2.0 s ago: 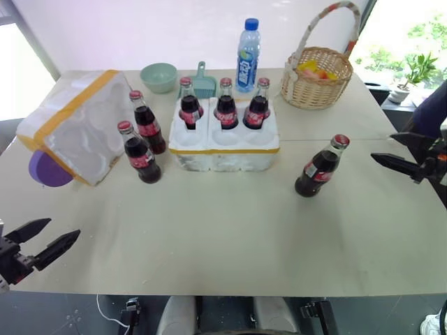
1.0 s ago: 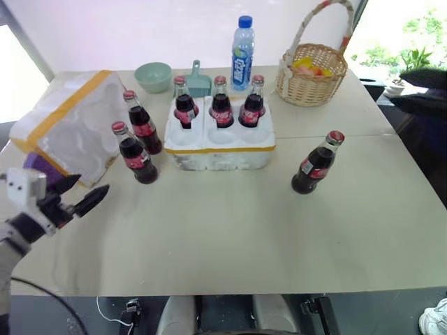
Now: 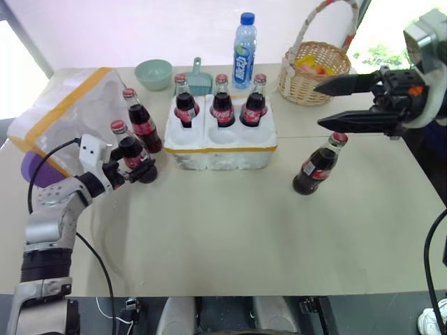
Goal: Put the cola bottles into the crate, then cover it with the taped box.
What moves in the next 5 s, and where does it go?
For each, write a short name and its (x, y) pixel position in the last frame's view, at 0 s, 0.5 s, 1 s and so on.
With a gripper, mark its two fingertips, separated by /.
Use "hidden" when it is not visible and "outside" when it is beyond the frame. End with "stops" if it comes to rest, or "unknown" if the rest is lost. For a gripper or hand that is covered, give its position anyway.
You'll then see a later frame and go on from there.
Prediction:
glass cola bottle: (135, 154) (127, 163) (166, 145) (205, 126) (235, 120) (233, 123) (229, 123) (230, 124) stops
glass cola bottle: (143, 123) (142, 120) (145, 119) (148, 117) (150, 116) (150, 116) (150, 116) (150, 116) (150, 116) (156, 103) (161, 90)
white foam box with yellow tape: (71, 125) (69, 121) (72, 119) (76, 117) (78, 116) stops
left gripper: (131, 147)/(156, 161) (131, 159)/(152, 172) (171, 145)/(187, 156) (210, 130)/(223, 140) (239, 115)/(253, 129) (166, 100)/(188, 119) (127, 112)/(154, 124) (133, 110)/(159, 121) (145, 111)/(170, 117) (153, 99)/(176, 106) (162, 87)/(182, 95)
right gripper: (314, 89)/(317, 122) (311, 91)/(311, 124) (311, 93)/(307, 125) (310, 96)/(303, 126) (309, 98)/(298, 128) (307, 99)/(297, 128) (304, 101)/(295, 131) (305, 99)/(301, 135) (304, 100)/(299, 135) stops

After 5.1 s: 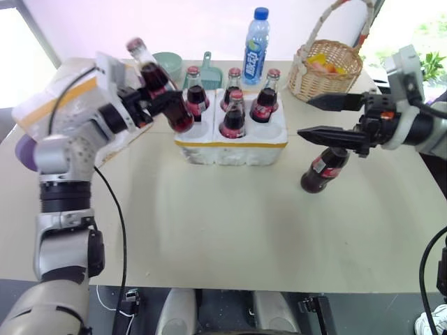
glass cola bottle: (162, 88) (183, 99) (192, 118) (194, 123) (193, 124) (192, 124) stops
glass cola bottle: (326, 164) (326, 164) (327, 164) (327, 164) (325, 164) (324, 163) (324, 159) (316, 129) (287, 93) (267, 119) (264, 124)
left gripper: (164, 84)/(183, 93) (185, 97)/(203, 107) (193, 113)/(211, 127) (185, 103)/(199, 126) (192, 111)/(199, 142) (221, 144)/(229, 177) (220, 142)/(230, 173) (216, 137)/(228, 167) (204, 131)/(219, 160) (168, 125)/(186, 154) (109, 124)/(129, 151)
right gripper: (306, 102)/(297, 132) (309, 104)/(298, 133) (310, 106)/(297, 135) (332, 129)/(317, 158) (348, 157)/(328, 179) (334, 166)/(308, 174) (326, 152)/(303, 159) (313, 124)/(292, 130) (282, 94)/(263, 100) (270, 112)/(251, 126) (283, 98)/(267, 123)

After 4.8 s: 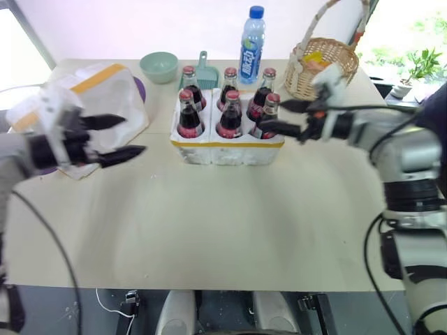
glass cola bottle: (190, 121) (188, 121) (186, 121) (187, 121) (191, 121) (191, 121) (194, 119) (199, 118) (197, 119) stops
white foam box with yellow tape: (78, 117) (76, 118) (74, 119) (82, 116) (90, 93) (117, 16) (185, 41) (231, 54) (233, 57) (236, 60) (239, 78)
left gripper: (126, 119)/(147, 148) (82, 131)/(102, 155) (38, 142)/(56, 161) (46, 148)/(61, 161) (57, 127)/(66, 137) (83, 50)/(91, 61) (129, 53)/(132, 64) (161, 51)/(161, 62) (164, 50)/(165, 61) (168, 48)/(168, 59) (175, 65)/(174, 75)
right gripper: (278, 104)/(258, 125) (291, 90)/(282, 121) (305, 76)/(306, 117) (314, 85)/(316, 129) (318, 88)/(316, 131) (321, 94)/(314, 131) (322, 89)/(313, 124) (322, 91)/(311, 124) (323, 91)/(311, 122) (324, 91)/(311, 121) (325, 98)/(311, 126)

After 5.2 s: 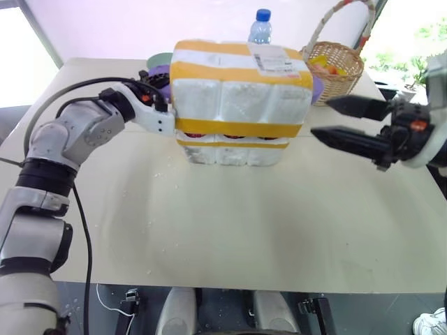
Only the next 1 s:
white foam box with yellow tape: (240, 89) (233, 95) (230, 98)
left gripper: (178, 76)/(177, 86) (172, 87)/(172, 97) (156, 117)/(158, 136)
right gripper: (325, 102)/(310, 131) (328, 123)/(312, 151) (327, 127)/(312, 153)

